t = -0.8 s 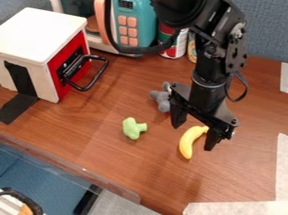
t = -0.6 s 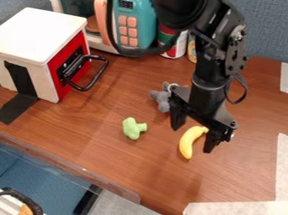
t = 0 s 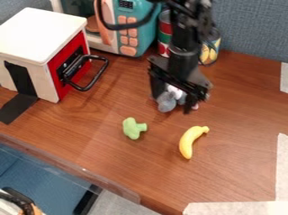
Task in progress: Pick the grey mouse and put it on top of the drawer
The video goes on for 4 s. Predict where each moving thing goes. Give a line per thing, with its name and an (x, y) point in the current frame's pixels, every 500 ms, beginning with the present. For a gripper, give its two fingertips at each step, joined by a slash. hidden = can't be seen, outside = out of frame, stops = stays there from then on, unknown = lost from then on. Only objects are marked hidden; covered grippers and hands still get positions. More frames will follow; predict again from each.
grey plush mouse: (174, 97) (174, 97) (167, 97) (160, 94) (120, 50) (50, 29) (34, 40) (34, 36) (35, 34)
black robot gripper: (156, 99)/(186, 113) (143, 94)/(172, 106) (143, 101)/(164, 110) (140, 103)/(153, 108) (96, 64)/(109, 66) (27, 42)/(43, 45) (13, 53)/(28, 55) (9, 42)/(35, 41) (6, 35)/(39, 33)

